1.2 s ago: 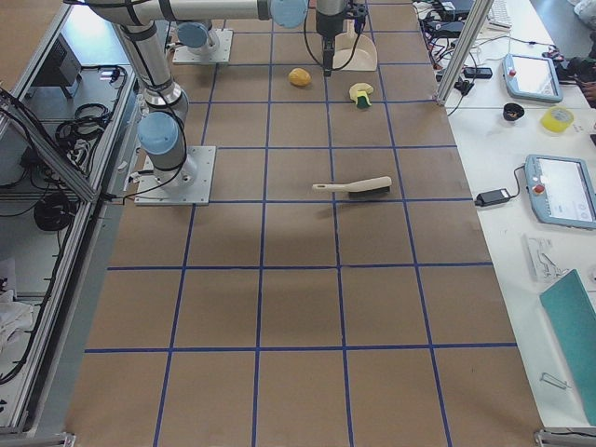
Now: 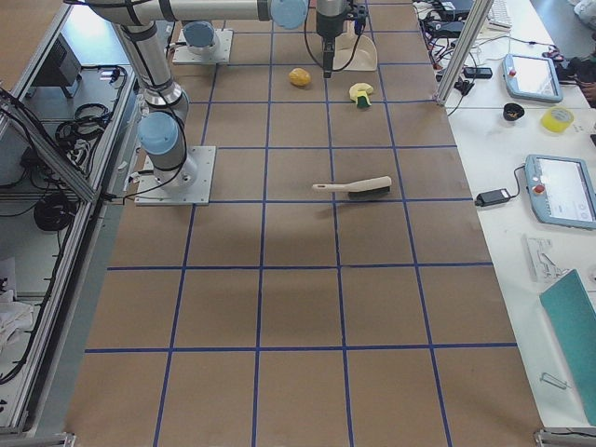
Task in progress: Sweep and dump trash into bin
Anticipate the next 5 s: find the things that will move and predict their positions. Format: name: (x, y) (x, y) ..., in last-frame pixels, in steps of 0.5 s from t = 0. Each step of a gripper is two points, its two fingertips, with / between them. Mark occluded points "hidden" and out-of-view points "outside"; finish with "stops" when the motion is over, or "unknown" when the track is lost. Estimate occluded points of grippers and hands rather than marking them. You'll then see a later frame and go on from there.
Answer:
beige dustpan: (351, 49) (351, 49) (351, 49) (351, 49) (351, 49) (351, 49) (351, 49) (355, 49) (359, 51) (360, 56) (359, 59)
robot's left gripper: outside outside outside outside (344, 9)/(362, 8) (344, 17)/(362, 17) (346, 20)/(361, 20) (352, 19)/(358, 18) (358, 14)/(365, 14) (355, 21)/(362, 21) (353, 24)/(360, 23)
robot's right gripper: (329, 59)/(327, 78) (328, 62)/(327, 81) (328, 64)/(326, 83) (329, 80)/(331, 100) (334, 113)/(337, 135) (342, 140)/(347, 161) (341, 169)/(348, 188) (331, 178)/(339, 197) (323, 181)/(331, 199) stops

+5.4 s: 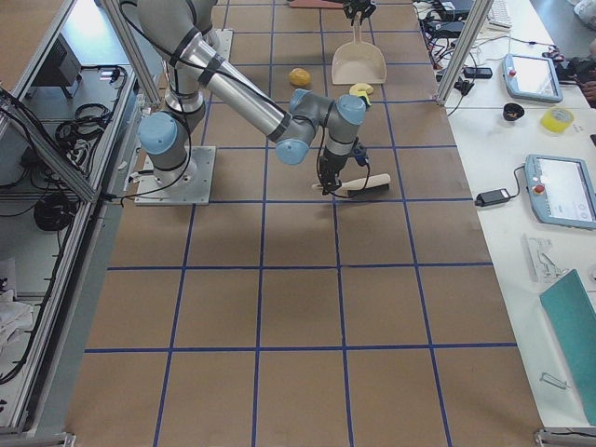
beige hand brush: (357, 185) (362, 176) (366, 165) (356, 140) (347, 117) (349, 110) (350, 103) (349, 94) (345, 88) (346, 86) (347, 84)
beige dustpan: (359, 61) (358, 61) (357, 62) (357, 64) (358, 65) (358, 68) (358, 71) (358, 74) (355, 80) stops
yellow-green sponge: (362, 100) (362, 100) (362, 100) (362, 100) (362, 99) (362, 98) (361, 97) (361, 87) (359, 80) hidden hidden
robot's left gripper: (353, 25)/(360, 25) (351, 28)/(359, 28) (351, 28)/(359, 28) (352, 31)/(359, 30) (351, 31)/(359, 31) (351, 32)/(359, 32) (352, 35)/(359, 35) (353, 39)/(361, 39) (353, 49)/(361, 49) (352, 58)/(359, 58) (353, 55)/(360, 56)
robot's right gripper: (322, 189)/(325, 196) (326, 186)/(328, 191) (331, 163)/(331, 168) (323, 132)/(323, 137) (314, 111)/(314, 116) (309, 101)/(309, 106) (318, 99)/(317, 104) (318, 90)/(317, 94) (313, 81)/(312, 86) (312, 79)/(312, 83) (311, 75)/(310, 79)

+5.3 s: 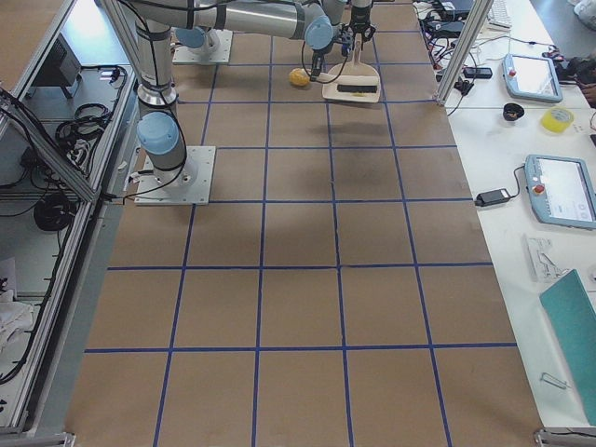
beige hand brush: (348, 83) (341, 83) (324, 85) (300, 88) (293, 92) (288, 95) (289, 89) (291, 82) (293, 73) (294, 68) (295, 67)
beige dustpan: (353, 79) (352, 65) (343, 49) (329, 33) (317, 40) (305, 49) (305, 54) (306, 60) (306, 66) stops
pale yellow curved food piece: hidden (361, 61) (353, 52) (340, 35) (327, 43) (315, 51) (314, 56) (316, 61) (317, 67) stops
yellow-green sponge: hidden (358, 68) (349, 58) (336, 42) (324, 50) (312, 59) (312, 63) (315, 68) (315, 72) (315, 74) hidden
robot's left gripper: (354, 50)/(362, 51) (353, 37)/(360, 37) (347, 12)/(354, 12) (330, 1)/(338, 2) (314, 11)/(321, 12) (304, 17)/(311, 17) (301, 23)/(308, 23) (303, 29)/(310, 29) (306, 36)/(313, 35) (307, 43)/(314, 43) (312, 39)/(319, 39)
robot's right gripper: (313, 77)/(312, 81) (310, 79)/(310, 84) (289, 84)/(288, 88) (269, 83)/(269, 87) (260, 86)/(259, 90) (257, 86)/(256, 90) (258, 81)/(257, 86) (260, 74)/(259, 78) (263, 68)/(263, 72) (264, 61)/(263, 65) (263, 61)/(262, 65)

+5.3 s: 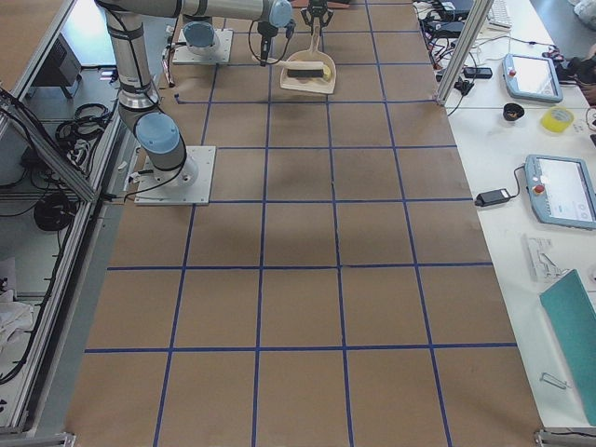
beige hand brush: (295, 67) (315, 84) (335, 101) (350, 124) (363, 150) (369, 170) (366, 177) (363, 183) stops
beige dustpan: (309, 69) (316, 63) (323, 56) (335, 39) (348, 19) (355, 1) hidden hidden hidden hidden hidden
pale yellow curved food piece: (320, 70) (327, 64) (333, 57) (344, 38) (357, 15) hidden hidden hidden hidden hidden hidden
robot's left gripper: (313, 36)/(321, 37) (316, 31)/(323, 31) (321, 25)/(329, 25) (331, 3)/(339, 2) outside outside outside outside outside outside outside
robot's right gripper: (264, 63)/(263, 67) (277, 73)/(276, 77) (300, 94)/(300, 98) (317, 123)/(317, 128) (330, 148)/(330, 154) (332, 168)/(333, 173) (327, 182)/(327, 187) (325, 185)/(326, 190) (326, 185)/(327, 190) (330, 180)/(332, 193) (331, 176)/(333, 195)

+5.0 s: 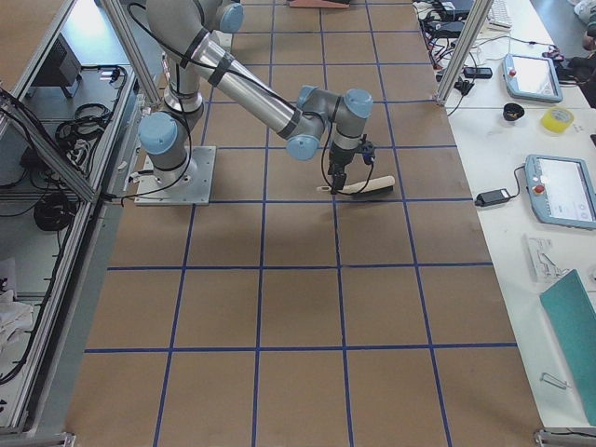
robot's right gripper: (331, 176)/(333, 195) (330, 176)/(333, 194) (334, 171)/(337, 190) (338, 156)/(340, 175) (338, 141)/(341, 161) (336, 133)/(338, 154) (333, 120)/(333, 141) (331, 91)/(332, 110) (330, 80)/(330, 98) (332, 75)/(331, 94) (335, 68)/(335, 87)

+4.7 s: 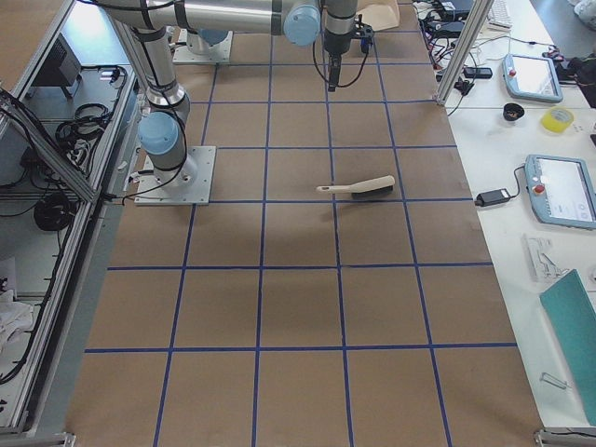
beige dustpan: (373, 13) (365, 26) (357, 39) (352, 45) stops
robot's left gripper: outside outside (353, 13)/(360, 13) (349, 21)/(355, 21) (349, 18)/(356, 18) (348, 19)/(355, 19) (350, 21)/(357, 20) (349, 16)/(360, 15) outside outside outside
robot's right gripper: (332, 72)/(332, 91) (336, 66)/(336, 85) (333, 62)/(331, 80) (332, 61)/(330, 79) (335, 66)/(334, 83) (337, 69)/(336, 88) stops

